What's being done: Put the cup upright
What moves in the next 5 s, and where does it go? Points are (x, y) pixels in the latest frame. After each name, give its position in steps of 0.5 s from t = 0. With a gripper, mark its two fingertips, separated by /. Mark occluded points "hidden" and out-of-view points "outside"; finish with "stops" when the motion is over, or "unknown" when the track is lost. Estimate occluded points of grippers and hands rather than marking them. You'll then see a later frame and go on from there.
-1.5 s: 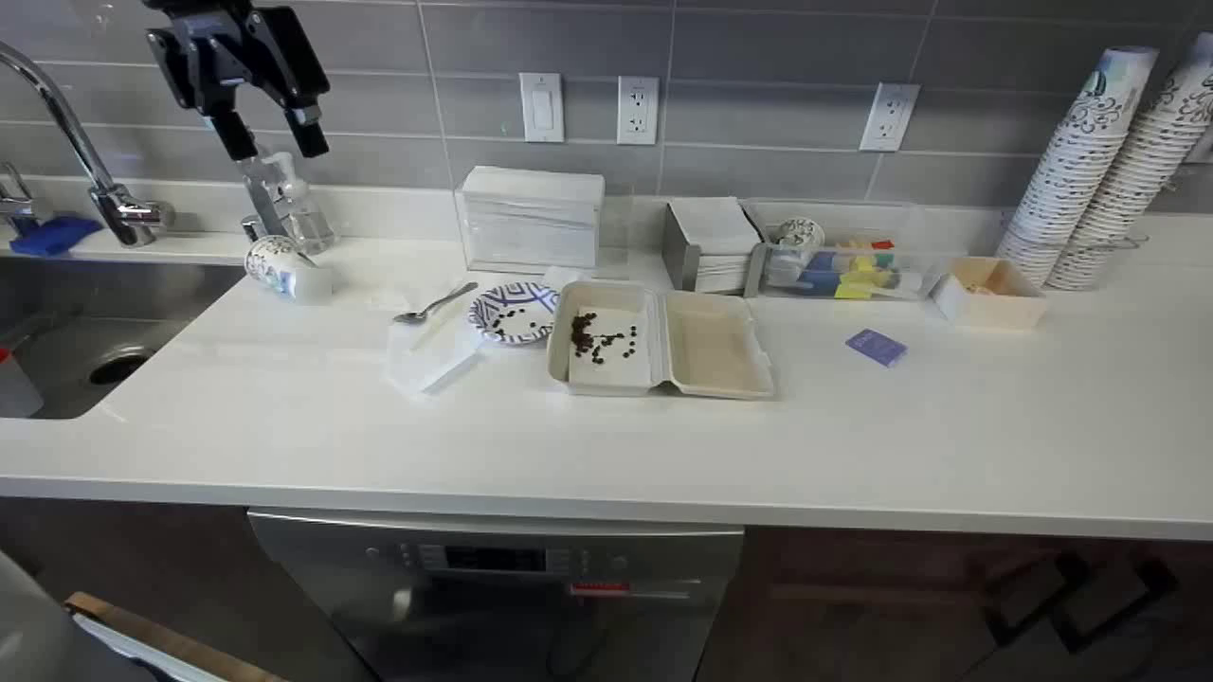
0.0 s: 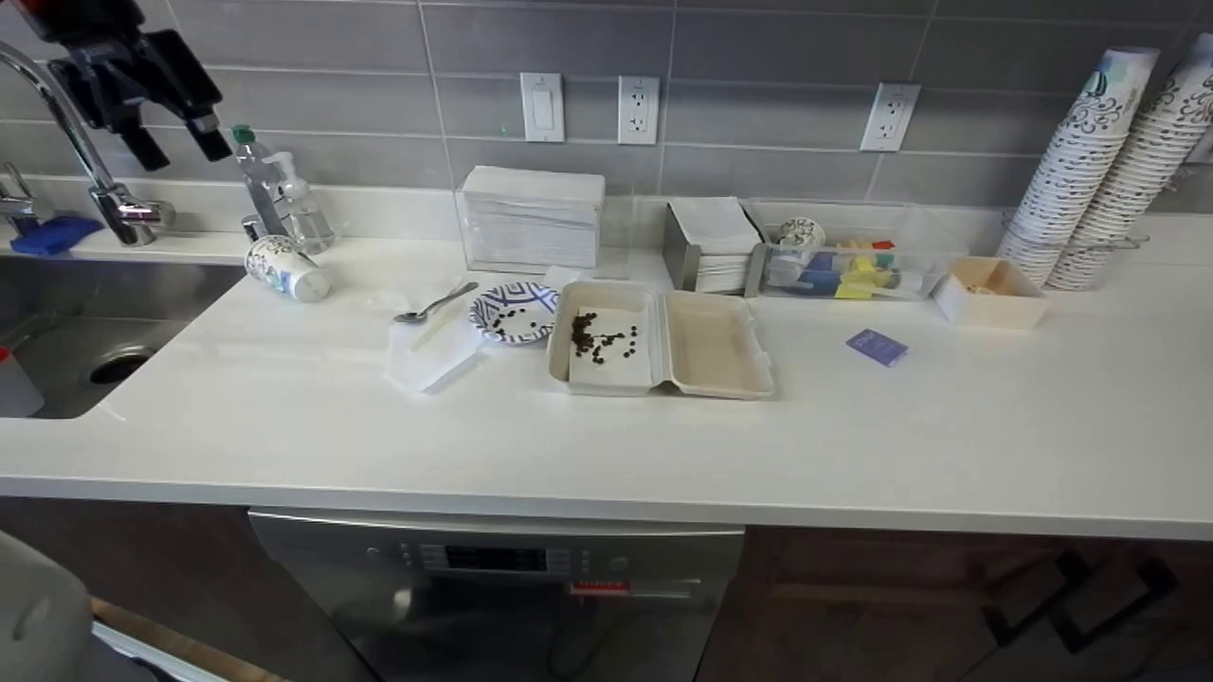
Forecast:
patterned paper cup: (286, 269) (286, 269) (286, 269) (286, 269) (286, 269) (286, 269) (286, 269) (286, 269) (284, 265) (281, 256) (297, 238)
gripper: (225, 158)/(166, 168) (228, 175)/(182, 187) (249, 201)/(213, 208) (243, 204)/(214, 212) (248, 204)/(222, 211) (258, 226)/(236, 231) (266, 229)/(251, 233) (275, 239)/(265, 242) (274, 245)/(271, 247) (275, 231)/(275, 231) (283, 205)/(282, 205)

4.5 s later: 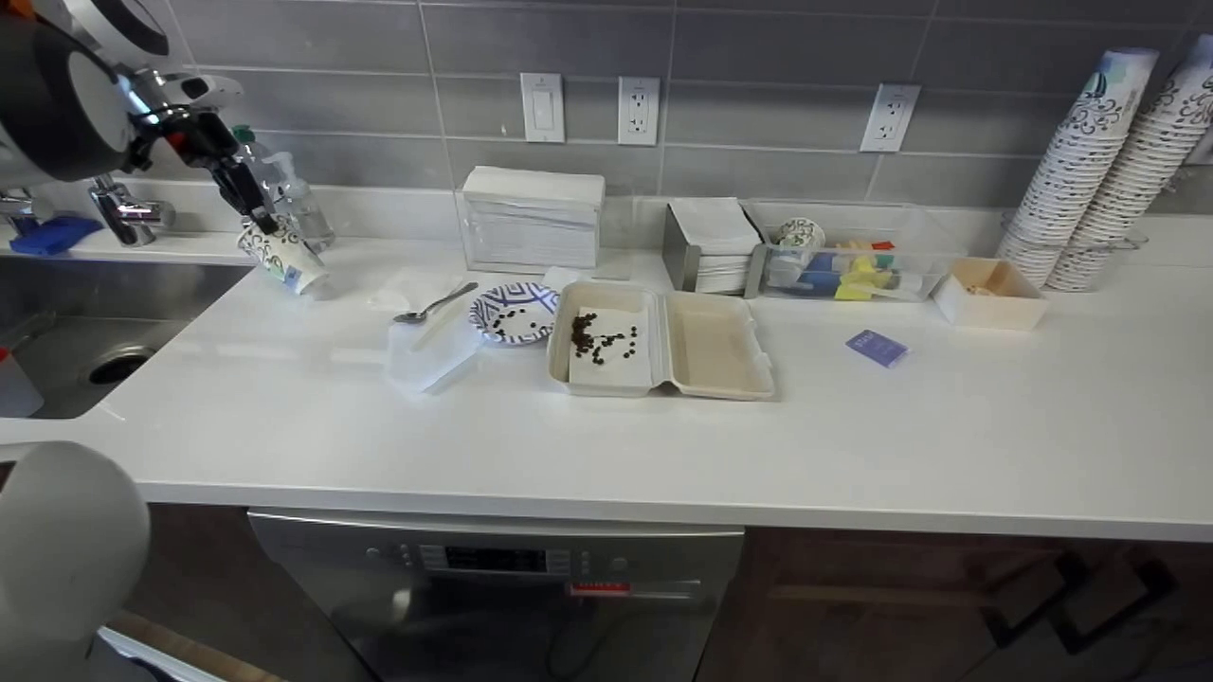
patterned paper cup: (281, 256) (299, 237) (316, 218) (319, 219) (317, 223) (324, 236) (321, 233) (323, 250) (326, 273) (336, 283) (337, 286)
gripper: (275, 230)/(275, 230) (283, 203)/(283, 203) (316, 197)/(315, 197) (318, 203)/(318, 203) (319, 209)/(319, 208) (330, 226)/(329, 225) (329, 223)/(328, 221) (340, 242)/(338, 240) (344, 264)/(341, 262) (356, 272)/(354, 271) (365, 276)/(343, 269)

